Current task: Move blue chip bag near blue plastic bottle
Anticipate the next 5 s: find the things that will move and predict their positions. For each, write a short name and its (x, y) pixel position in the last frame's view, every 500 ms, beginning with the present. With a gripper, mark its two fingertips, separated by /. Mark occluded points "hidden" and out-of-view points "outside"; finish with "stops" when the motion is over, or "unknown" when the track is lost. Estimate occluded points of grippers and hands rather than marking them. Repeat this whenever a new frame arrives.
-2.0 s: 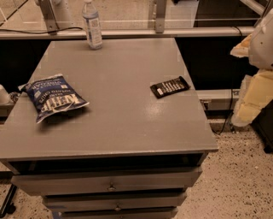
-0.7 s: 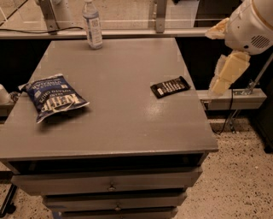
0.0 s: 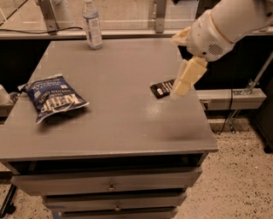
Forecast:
blue chip bag: (53, 97) (53, 97) (53, 97) (53, 97) (53, 97) (51, 95) (48, 93) (56, 90) (60, 89) stops
robot gripper with yellow fingers: (174, 96)/(171, 40) (142, 97)/(145, 45) (113, 100)/(119, 50) (90, 106)/(98, 59) (70, 110)/(81, 64) (66, 109)/(73, 78) (75, 99)/(74, 92) (88, 90)/(87, 87) (101, 80)/(99, 77) (113, 63)/(111, 60) (113, 60)/(111, 57)

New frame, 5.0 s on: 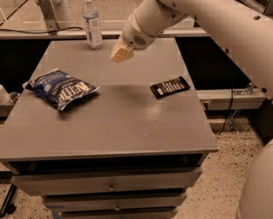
blue chip bag: (60, 89) (60, 89) (60, 89) (60, 89) (60, 89) (60, 89) (60, 89) (61, 88) (66, 86) (85, 80) (113, 68)
robot gripper with yellow fingers: (113, 60)/(111, 57) (103, 75)/(101, 63) (96, 95)/(99, 56) (97, 97)/(101, 52) (91, 98)/(96, 51) (85, 101)/(90, 58) (81, 106)/(87, 71) (83, 102)/(87, 82) (93, 91)/(94, 86) (108, 82)/(109, 78) (130, 68)/(130, 64)

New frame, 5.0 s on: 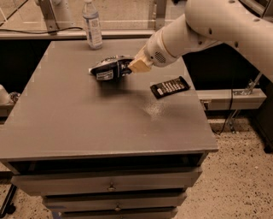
blue chip bag: (113, 68) (113, 67) (116, 63) (125, 54) (128, 49) (130, 48) (128, 47) (127, 47) (125, 47) (123, 46) (118, 46)
robot gripper with yellow fingers: (130, 68)/(130, 64) (130, 66)/(131, 62) (134, 59)/(134, 56) (143, 49)/(143, 46) (148, 44)/(148, 41) (150, 44)/(150, 40) (149, 42)/(149, 39) (148, 42)/(148, 39) (146, 43)/(146, 40) (144, 43)/(144, 40) (138, 44)/(138, 41)

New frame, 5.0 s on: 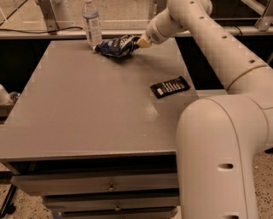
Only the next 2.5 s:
robot gripper with yellow fingers: (138, 44)/(138, 41) (138, 46)/(138, 42) (138, 46)/(138, 42) (135, 55)/(144, 35) (141, 56)/(155, 29) (148, 54)/(162, 25)

